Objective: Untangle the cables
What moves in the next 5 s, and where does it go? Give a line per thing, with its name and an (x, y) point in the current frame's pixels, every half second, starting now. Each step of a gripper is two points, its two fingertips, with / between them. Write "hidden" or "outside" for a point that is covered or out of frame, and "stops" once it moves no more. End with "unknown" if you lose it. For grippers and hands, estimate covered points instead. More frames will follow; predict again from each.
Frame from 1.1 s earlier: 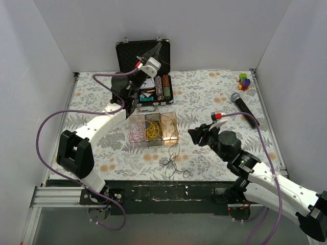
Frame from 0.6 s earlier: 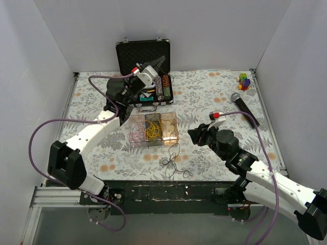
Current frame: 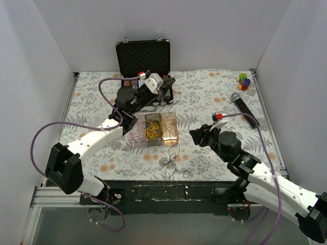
robot's left gripper: (175, 79)/(176, 80) (180, 86)/(181, 87) (176, 105)/(177, 105) (168, 119)/(169, 120) (168, 127)/(169, 128) (170, 119)/(174, 136) (161, 99)/(170, 116) (147, 85)/(158, 102) stops
robot's right gripper: (190, 130)/(196, 129) (192, 132)/(197, 130) (193, 131)/(198, 130) (192, 128)/(197, 128) (181, 122)/(184, 121) (176, 125)/(179, 125) (181, 132)/(190, 133) (181, 134)/(184, 135) (178, 125)/(181, 125) (183, 132)/(192, 132) (187, 137)/(196, 134)

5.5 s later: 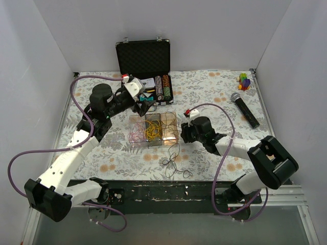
thin dark brown cable: (173, 146) (173, 146) (173, 146) (173, 146) (173, 147) (173, 147) (173, 148) (173, 146) (173, 146) (173, 146) (172, 127)
robot's left gripper: (144, 85)/(156, 101) (144, 84)/(156, 100) (142, 84)/(154, 100) (142, 84)/(154, 101) (143, 87)/(154, 104) (141, 89)/(153, 106) (139, 89)/(152, 105) (137, 88)/(150, 105) (135, 89)/(149, 106) (133, 90)/(146, 108) (133, 91)/(146, 108)
robot's right gripper: (181, 135)/(187, 132) (178, 125)/(178, 125) (169, 124)/(169, 124) (167, 135)/(175, 132) (167, 121)/(176, 118) (167, 122)/(167, 122) (162, 118)/(170, 117) (168, 141)/(181, 135) (169, 162)/(183, 157) (174, 161)/(174, 161) (166, 119)/(166, 119)

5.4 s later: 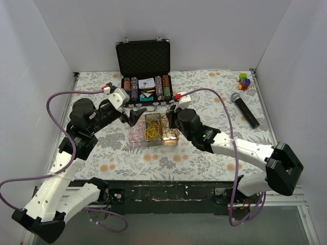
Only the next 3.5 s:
thin dark brown cable: (172, 125) (171, 127) (170, 130) (170, 131) (170, 132) stops
robot's right gripper: (167, 113)/(167, 113) (168, 115)/(168, 115) (160, 107)/(160, 107) (168, 121)/(168, 121) (164, 121)/(164, 121) (167, 128)/(167, 128) (162, 128)/(174, 126) (162, 123)/(174, 120)

